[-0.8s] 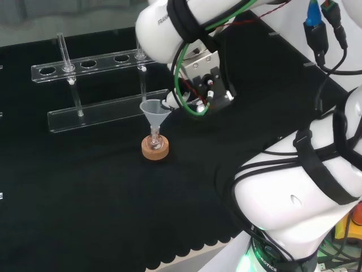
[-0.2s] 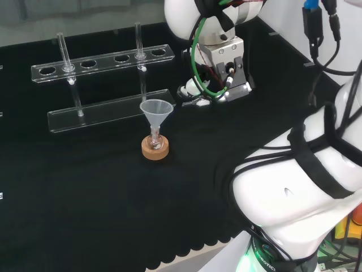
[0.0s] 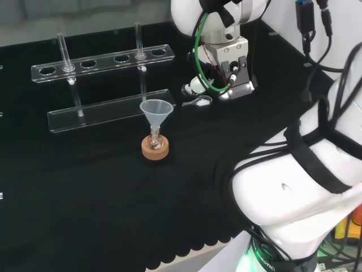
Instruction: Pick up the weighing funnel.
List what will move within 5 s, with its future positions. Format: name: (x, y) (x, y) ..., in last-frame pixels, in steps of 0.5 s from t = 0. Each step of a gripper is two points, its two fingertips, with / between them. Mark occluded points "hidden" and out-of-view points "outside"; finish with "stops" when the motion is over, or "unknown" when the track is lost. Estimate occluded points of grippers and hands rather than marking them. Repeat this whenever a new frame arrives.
robot gripper: (186, 91)/(223, 97) (196, 90)/(230, 93) (201, 86)/(232, 88) (200, 93)/(229, 94) (200, 98)/(227, 98) (201, 103)/(227, 102) (202, 105)/(228, 104) stops

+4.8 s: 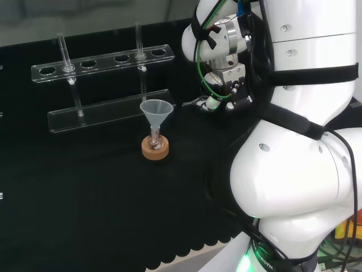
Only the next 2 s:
glass weighing funnel with white powder: (199, 102) (199, 102) (199, 103) (199, 102) (199, 93)
robot gripper: (204, 108)/(228, 107) (202, 109)/(226, 107) (200, 109)/(223, 107) (200, 109)/(223, 106) (202, 100)/(225, 98)

